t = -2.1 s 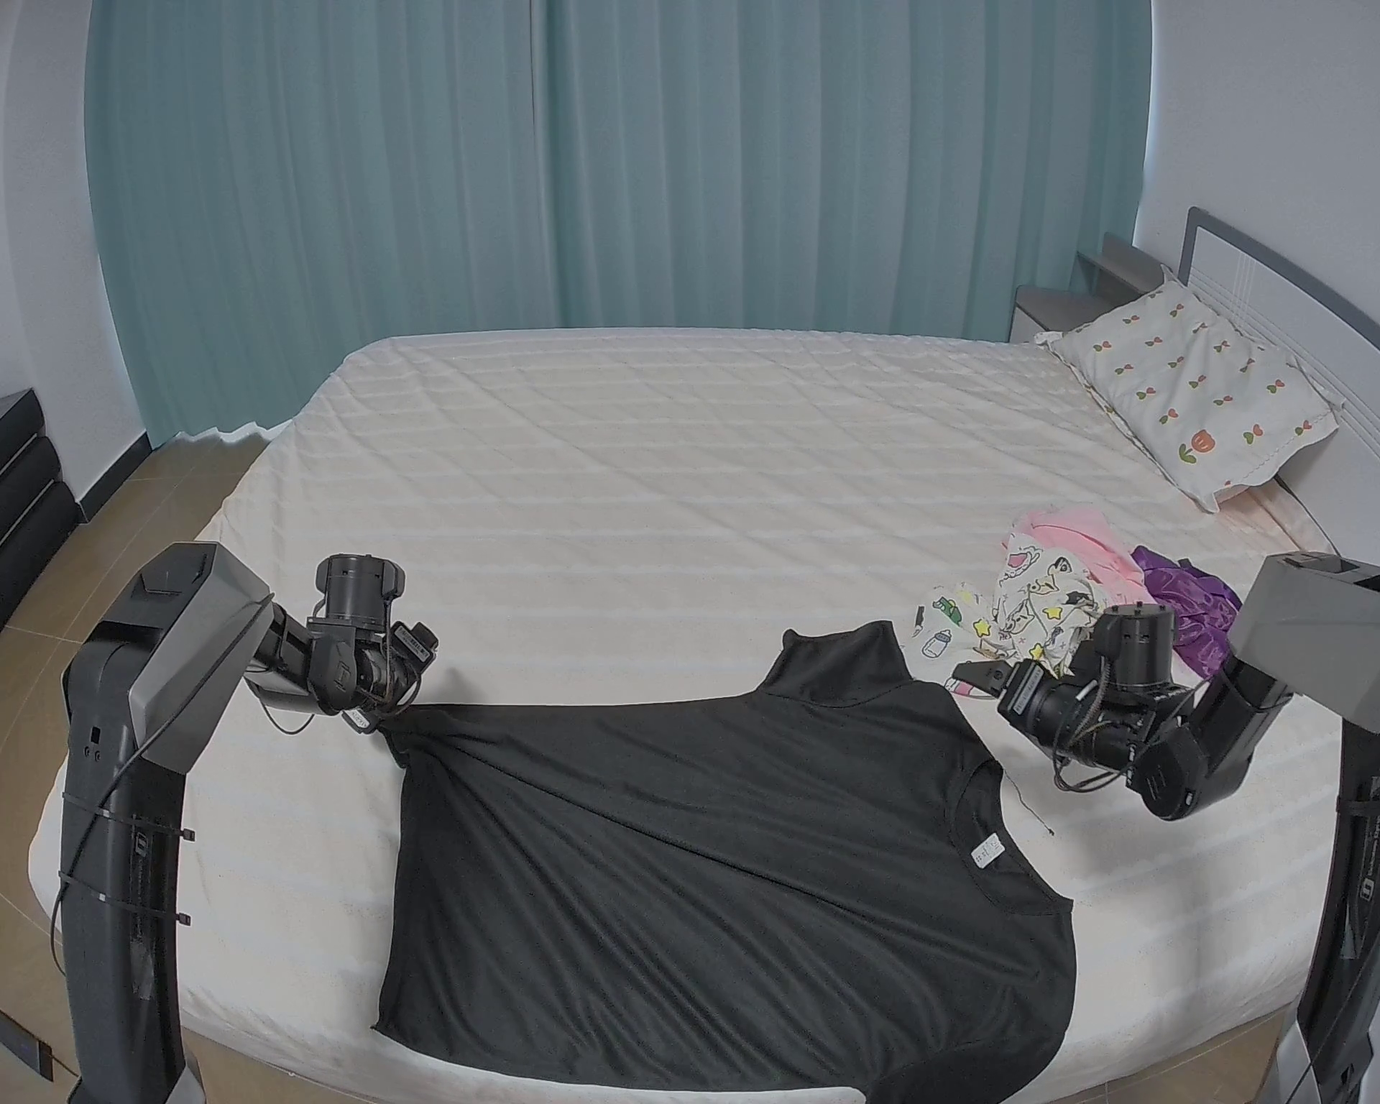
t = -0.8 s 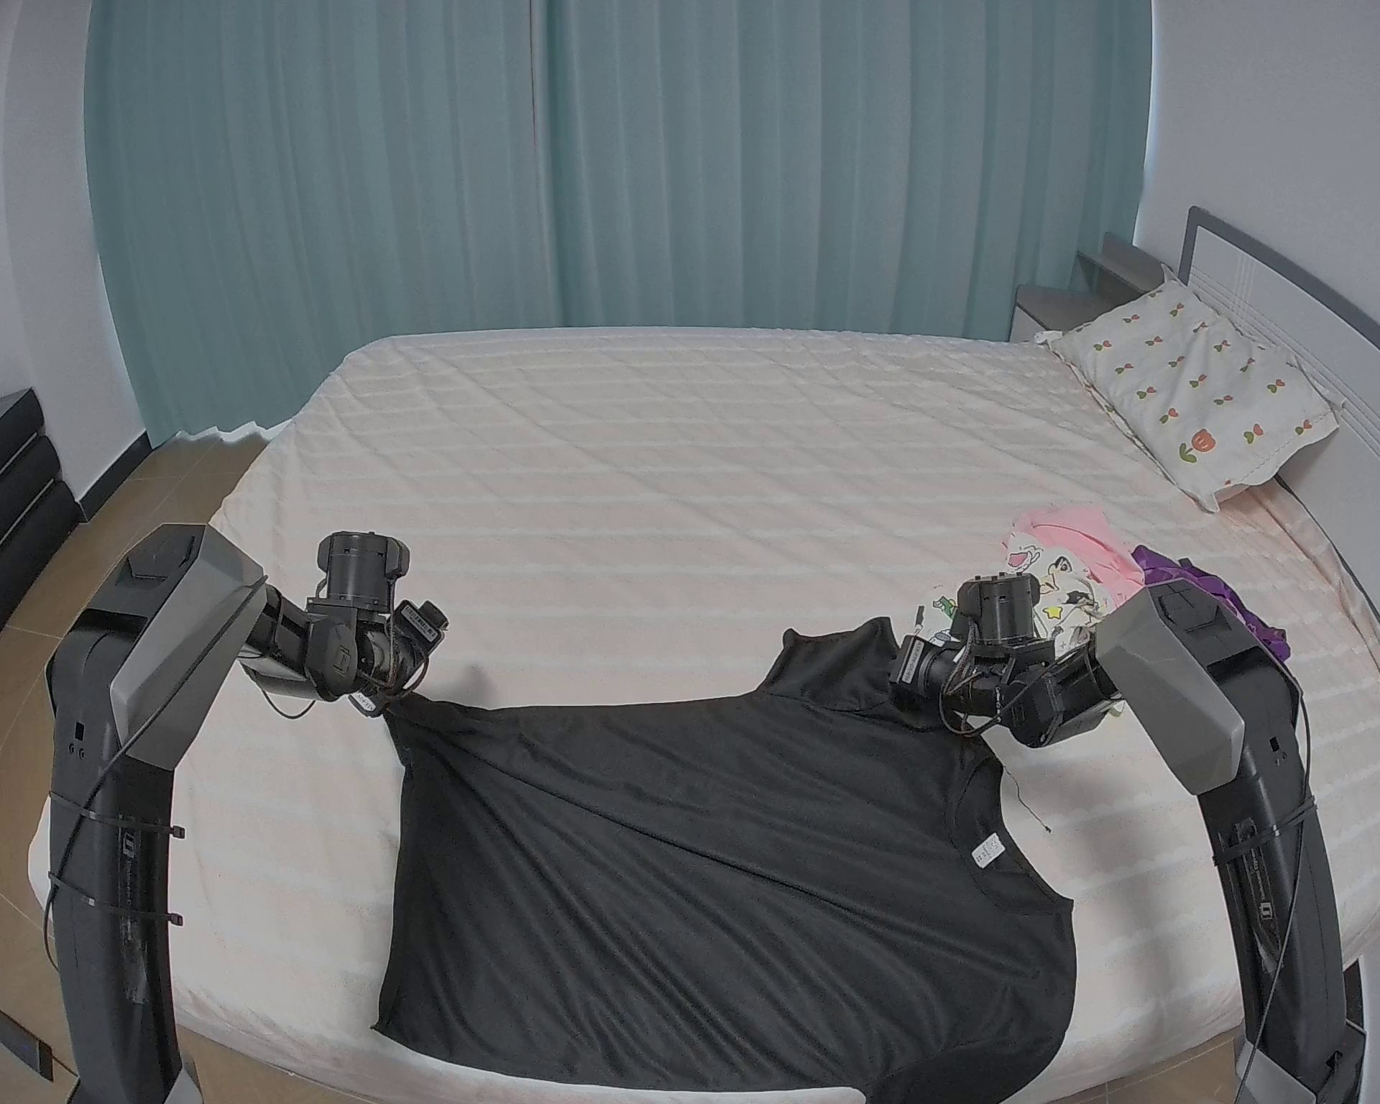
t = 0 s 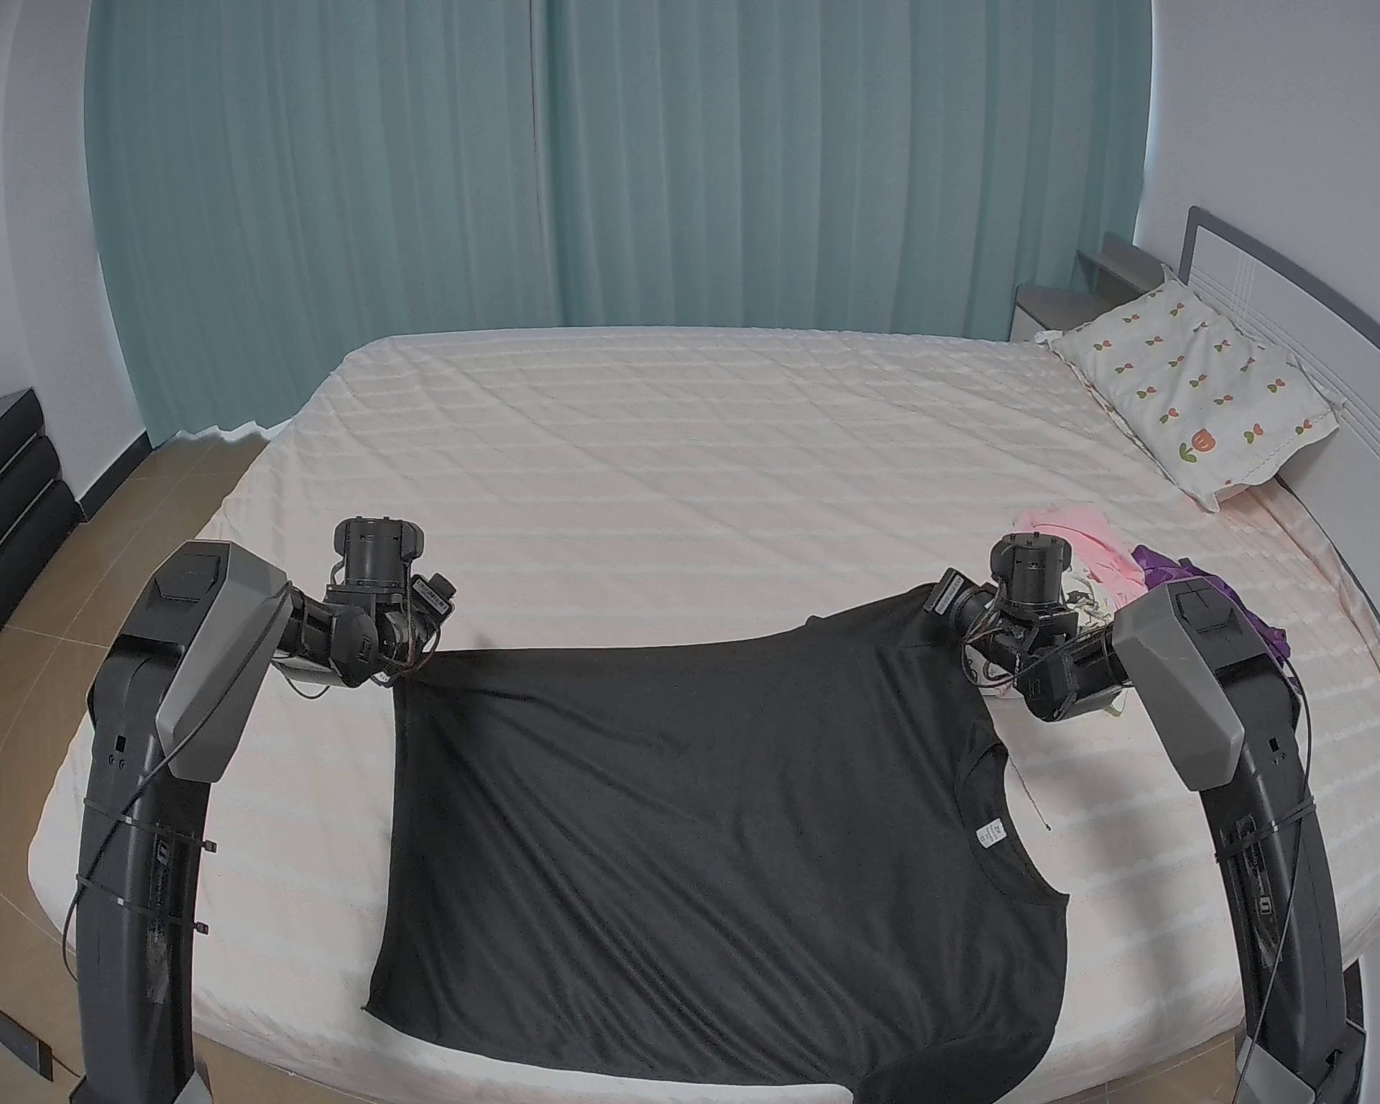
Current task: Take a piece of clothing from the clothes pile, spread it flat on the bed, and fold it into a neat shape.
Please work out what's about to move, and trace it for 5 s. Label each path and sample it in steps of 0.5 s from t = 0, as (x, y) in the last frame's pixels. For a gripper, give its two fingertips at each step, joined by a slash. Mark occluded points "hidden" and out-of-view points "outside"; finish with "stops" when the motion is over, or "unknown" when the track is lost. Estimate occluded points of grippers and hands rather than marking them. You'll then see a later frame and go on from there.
black t-shirt: (737, 852) (737, 860) (737, 860) (737, 860) (737, 860) (737, 860) (743, 836) (746, 803) stops
robot's left gripper: (393, 658)/(444, 595) (400, 663)/(451, 601) (402, 660)/(452, 598) (411, 654)/(464, 591) (387, 674)/(442, 611) (373, 715)/(429, 650) (358, 834)/(419, 767) (360, 899)/(427, 840) (368, 929)/(444, 881) (375, 922)/(448, 879) (397, 931)/(401, 929)
robot's right gripper: (944, 590)/(947, 593) (941, 572)/(963, 588) (917, 582)/(974, 621) (908, 607)/(967, 645) (918, 637)/(979, 673) (944, 672)/(1007, 709) (977, 719)/(1039, 757) (1001, 771)/(1062, 811) (1023, 856)/(1086, 887) (1023, 870)/(1085, 898) (1023, 887)/(1084, 914)

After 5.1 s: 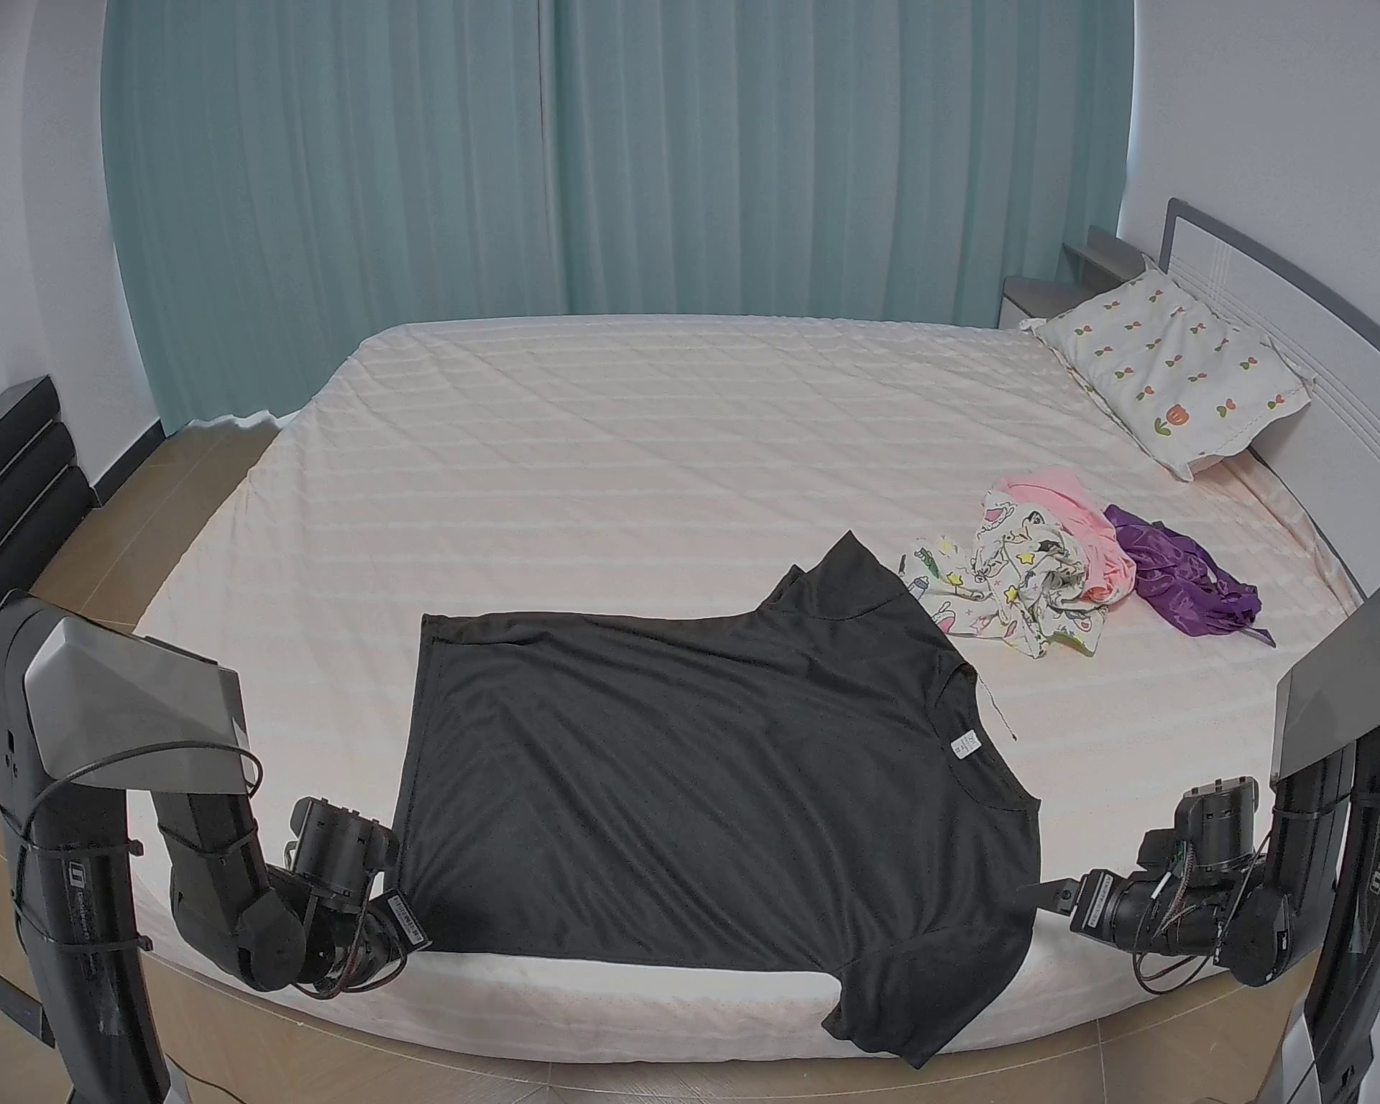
black t-shirt: (742, 794) (735, 796) (733, 796) (731, 774) (728, 756) (727, 755) (727, 755) (727, 755) (728, 757) (731, 770) (731, 791)
robot's left gripper: (391, 939)/(396, 937) (369, 958)/(374, 956) (362, 962)/(367, 960) (363, 944)/(367, 942) (366, 898)/(370, 895) (372, 895)/(376, 891) (372, 897)/(376, 894) (372, 898)/(376, 895) (372, 898)/(376, 896) (371, 899)/(375, 896) (353, 935)/(357, 933)
robot's right gripper: (1021, 893)/(1082, 919) (1020, 914)/(1085, 930) (983, 881)/(1047, 895) (1007, 852)/(1012, 853) (1013, 751)/(1016, 752) (996, 749)/(1053, 774) (962, 876)/(1023, 893) (915, 933)/(988, 935) (946, 939)/(953, 939) (1007, 951)/(1011, 951) (1034, 973)/(1038, 973)

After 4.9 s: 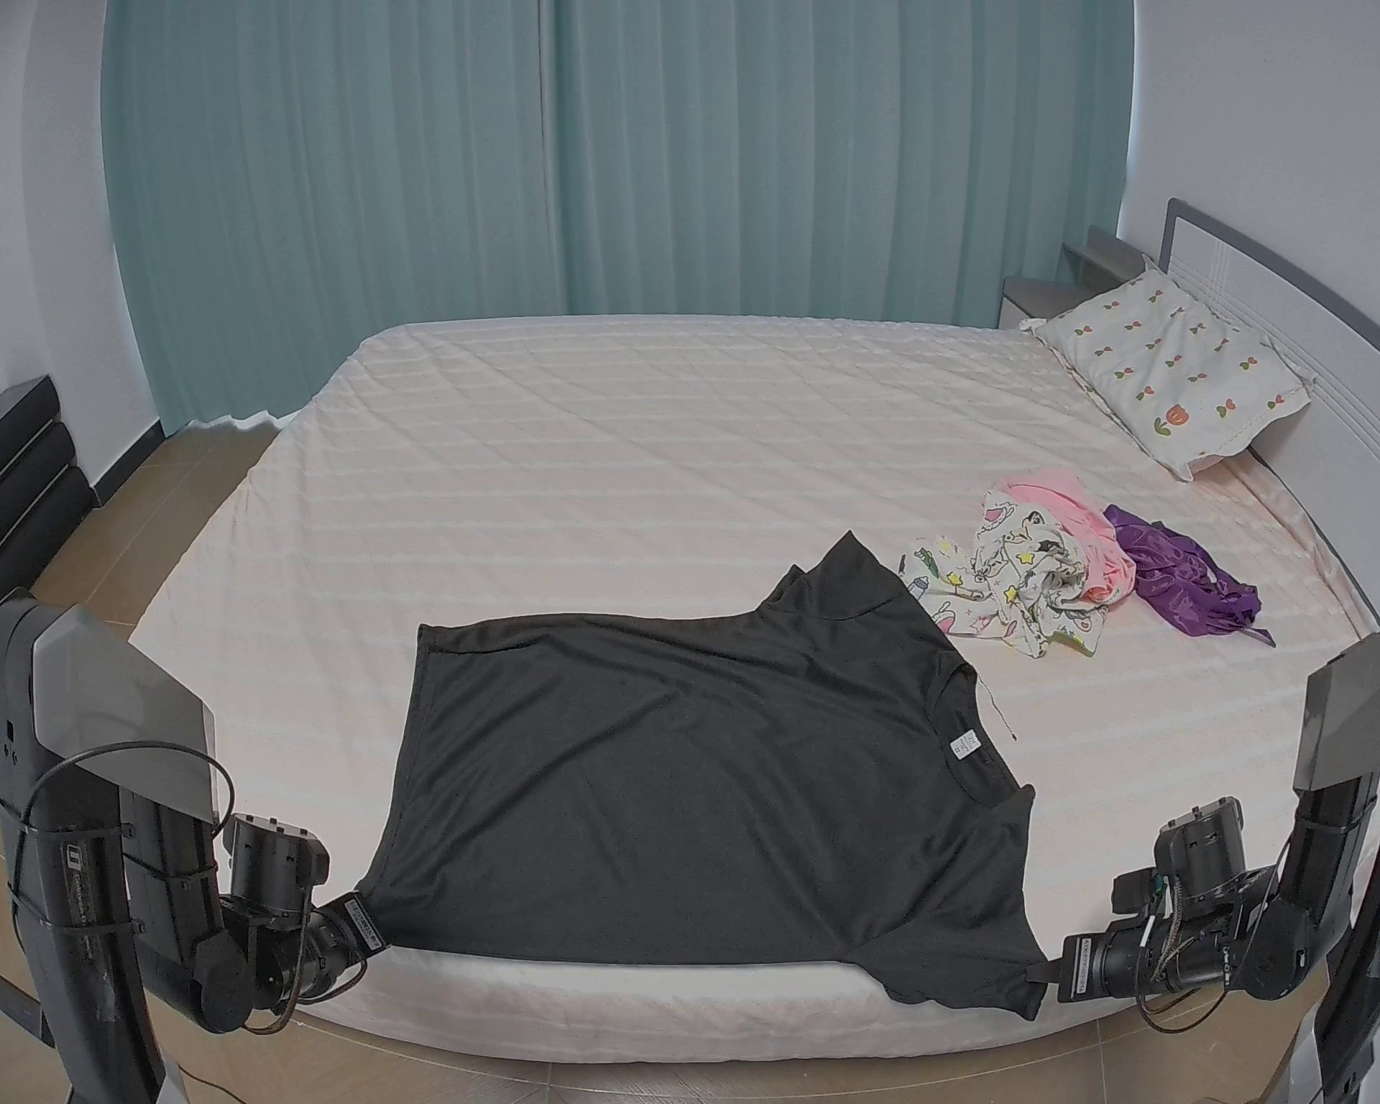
black t-shirt: (731, 789) (731, 798) (726, 816) (720, 835) (715, 831) (711, 803) (708, 782) (706, 772) stops
robot's left gripper: (355, 930)/(359, 928) (347, 958)/(351, 956) (347, 986)/(352, 985) (343, 1027)/(348, 1027) (351, 1016)/(357, 1015) (349, 917)/(353, 914) (345, 842)/(349, 839) (362, 811)/(366, 808) (368, 801)/(372, 798) (370, 803)/(387, 789) (326, 831)/(386, 771)
robot's right gripper: (1031, 970)/(1035, 970) (1047, 989)/(1051, 989) (1056, 1005)/(1061, 1004) (1067, 1016)/(1072, 1015) (1067, 989)/(1072, 988) (1045, 863)/(1049, 863) (1013, 765)/(1018, 765) (986, 727)/(990, 728) (964, 706)/(968, 708) (945, 712)/(954, 716) (924, 681)/(980, 738)

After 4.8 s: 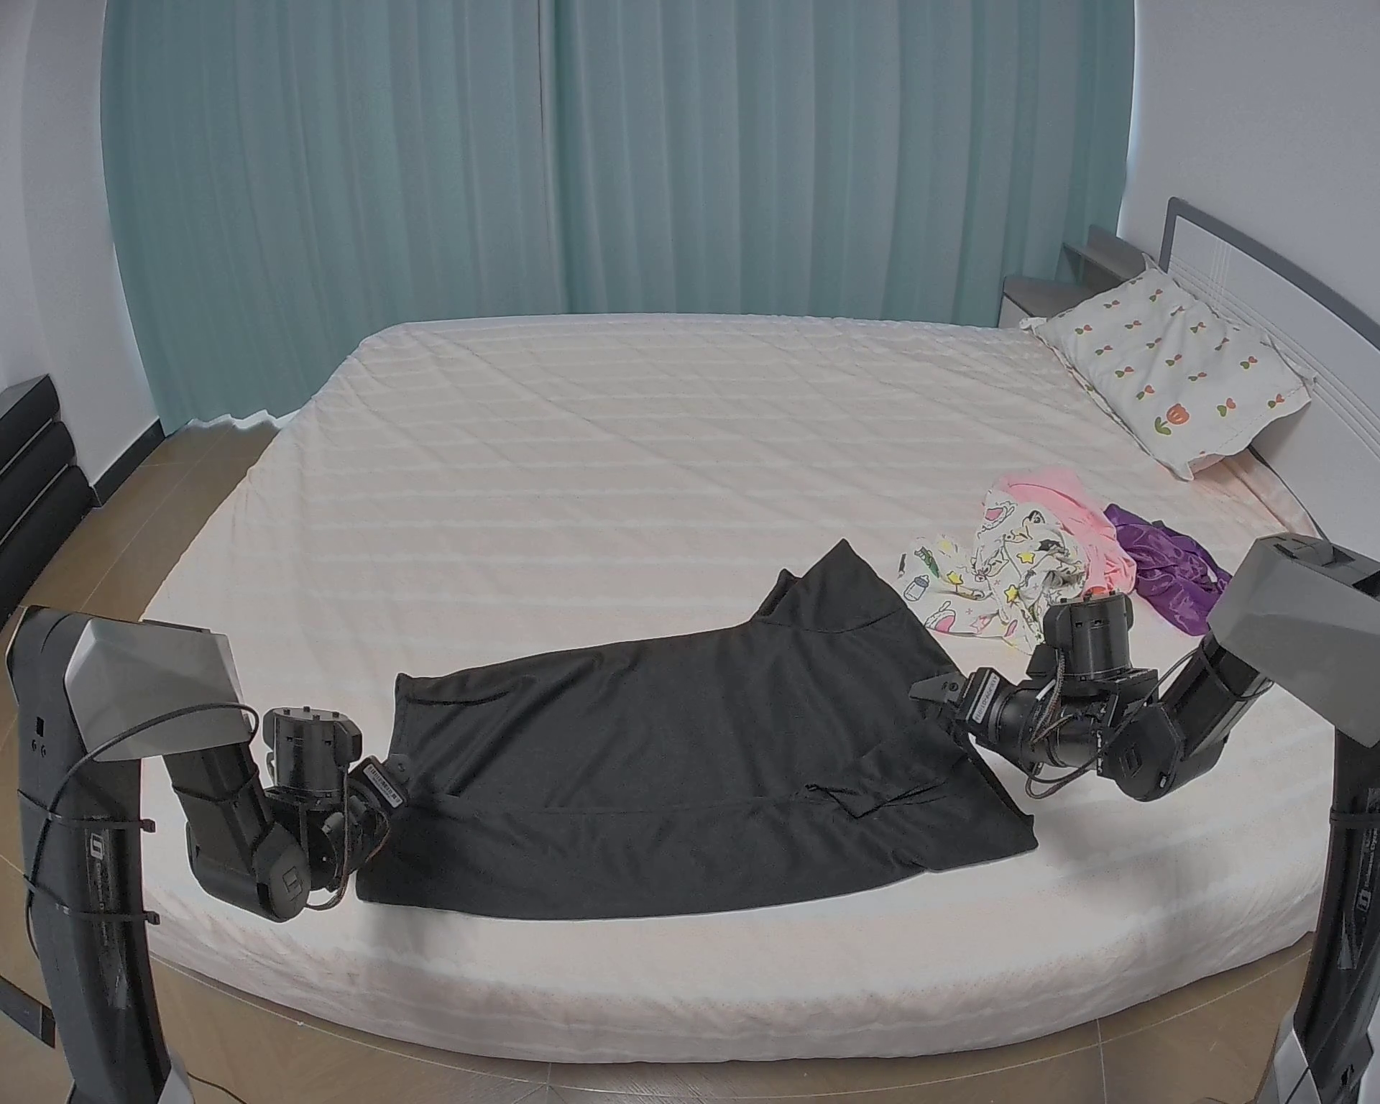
robot's left gripper: (342, 820)/(404, 764) (337, 852)/(389, 784) (339, 860)/(391, 792) (341, 864)/(393, 797) stops
robot's right gripper: (916, 691)/(979, 736) (910, 709)/(967, 770) (885, 718)/(944, 776) (883, 735)/(939, 786) (922, 769)/(925, 772) (920, 743)/(946, 767) (886, 716)/(947, 772) (922, 752)/(926, 755) (935, 742)/(938, 745) (956, 720)/(959, 724) (975, 735)/(979, 738)

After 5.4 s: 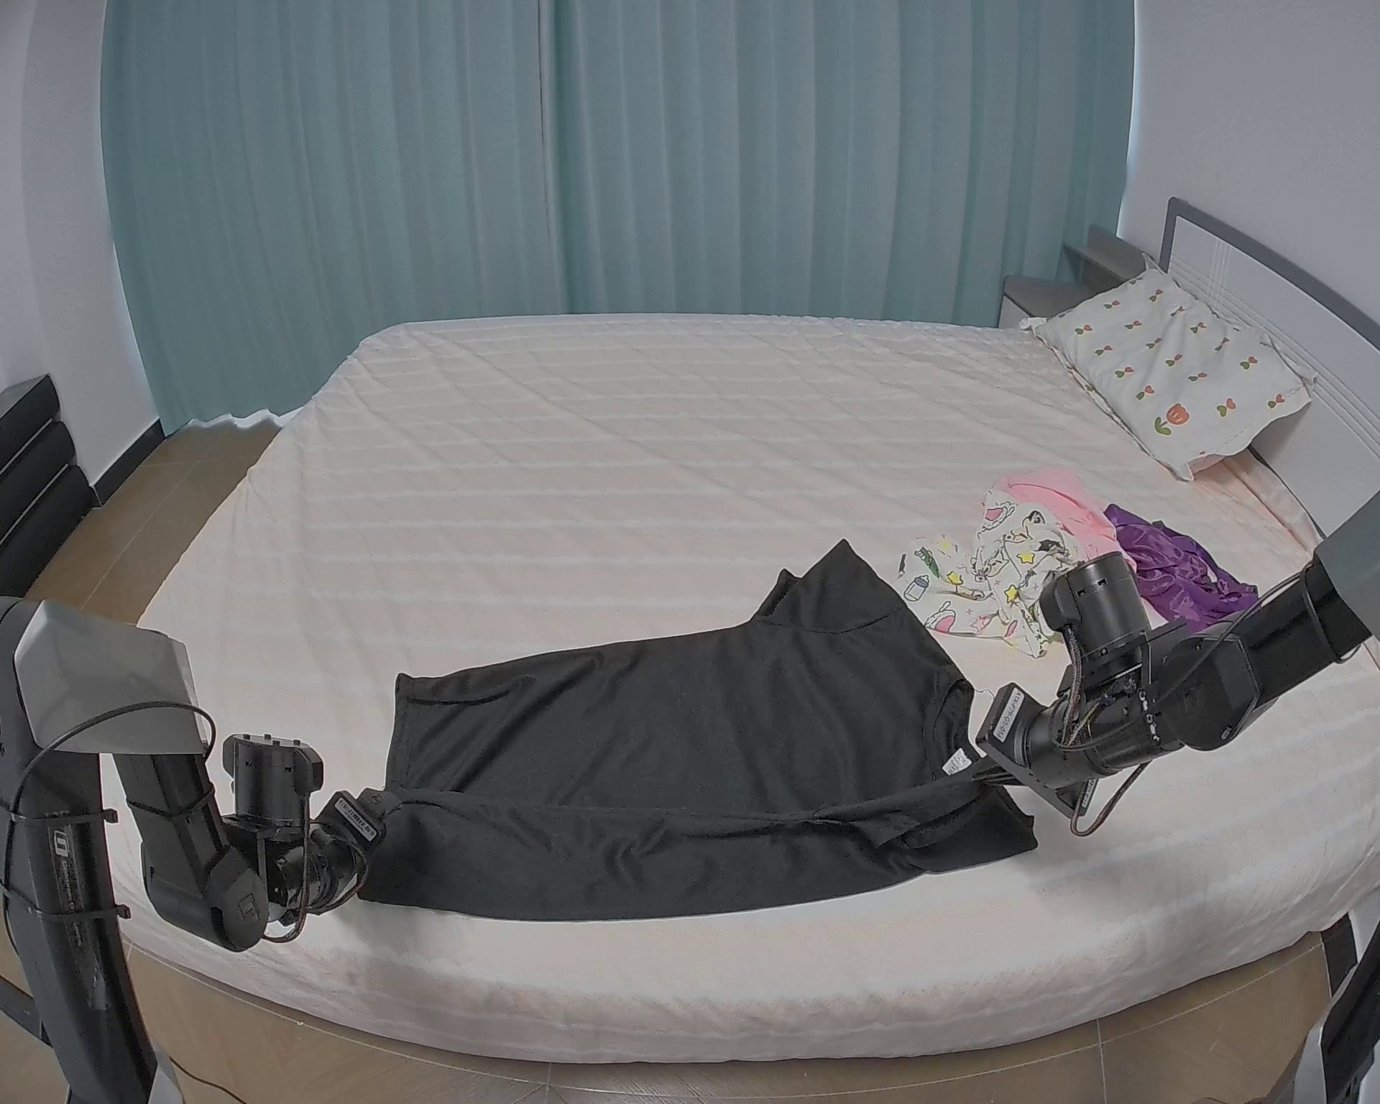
robot's left gripper: (341, 870)/(393, 803) (341, 870)/(393, 804) (341, 844)/(394, 777) (372, 809)/(436, 754) (401, 804)/(409, 798) (395, 805)/(399, 802) (390, 806)/(394, 803) (390, 803)/(394, 800) (361, 818)/(426, 768) (361, 842)/(423, 788) (346, 854)/(416, 828)
robot's right gripper: (979, 769)/(983, 773) (945, 788)/(1028, 836) (924, 759)/(1001, 800) (921, 760)/(993, 796) (911, 749)/(980, 783) (932, 764)/(948, 772) (956, 726)/(959, 728) (960, 704)/(963, 706) (930, 690)/(986, 731) (944, 720)/(1001, 769) (939, 739)/(995, 793)

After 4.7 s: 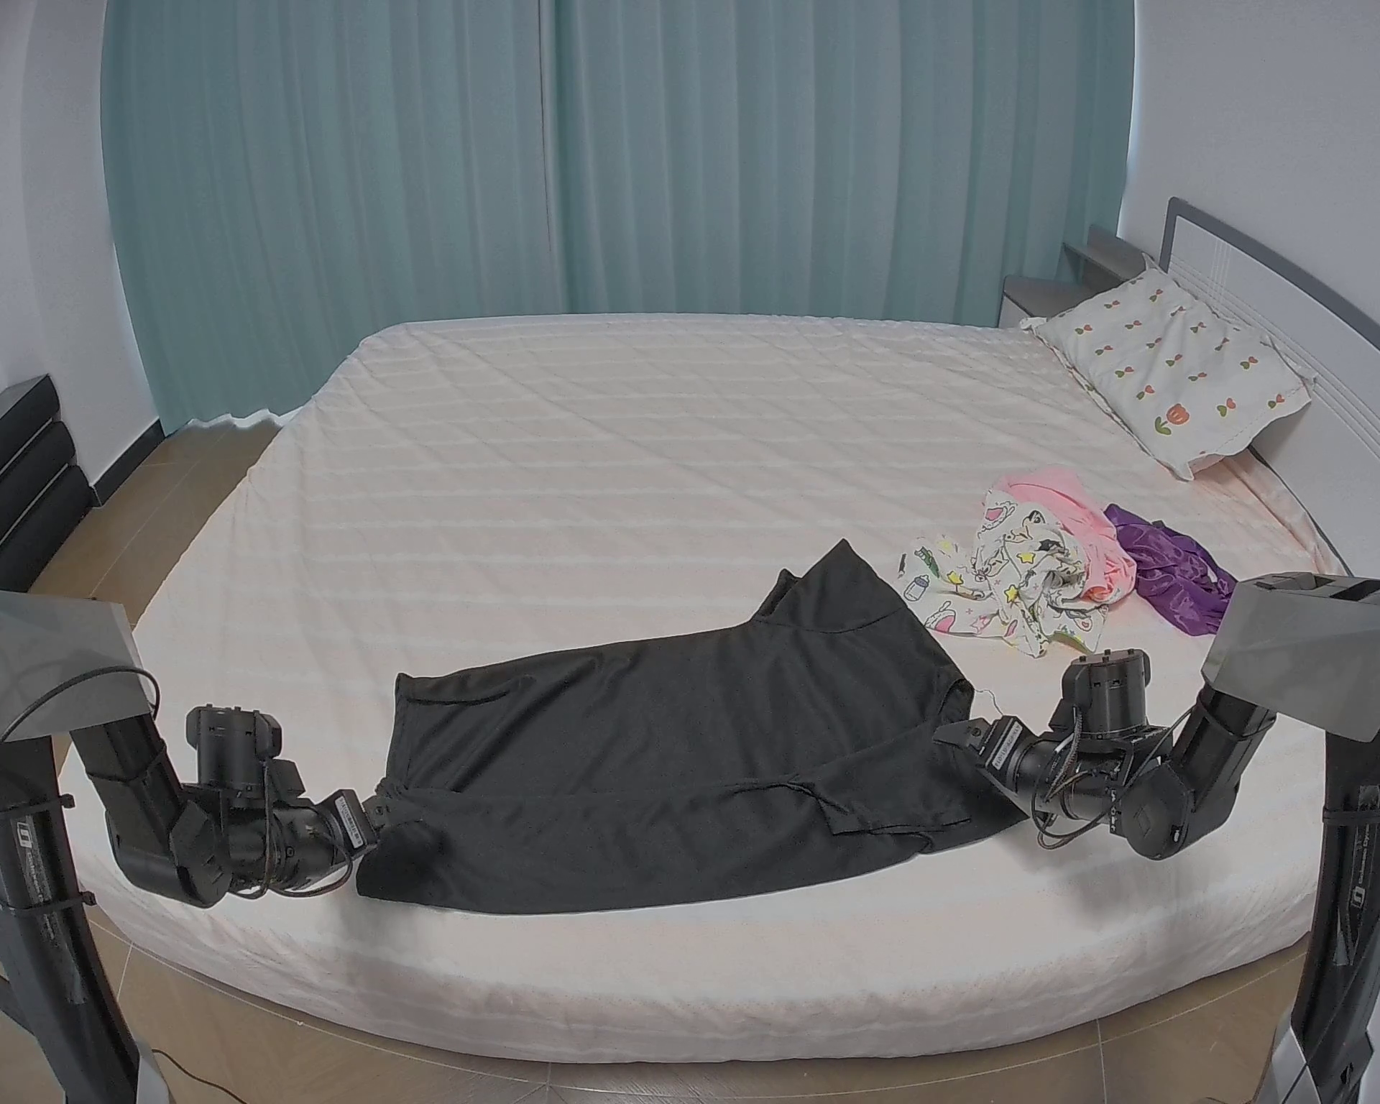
black t-shirt: (705, 761) (705, 761) (703, 763) (701, 763) (701, 763) (701, 763) (701, 763) (702, 764) (707, 767) (716, 775) (725, 783)
robot's left gripper: (351, 853)/(417, 813) (355, 874)/(427, 853) (372, 900)/(377, 899) (366, 910)/(377, 908) (331, 909)/(404, 884) (331, 907)/(404, 881) (331, 907)/(403, 879) (331, 904)/(403, 876) (330, 903)/(402, 875) stops
robot's right gripper: (941, 733)/(998, 785) (938, 742)/(994, 795) (938, 746)/(994, 799) (943, 748)/(998, 801) (980, 759)/(1035, 810) (982, 791)/(1039, 841) (956, 794)/(1011, 838) (983, 824)/(986, 826) (1017, 837)/(1021, 840) (1029, 864)/(1033, 865) (1042, 903)/(1046, 904)

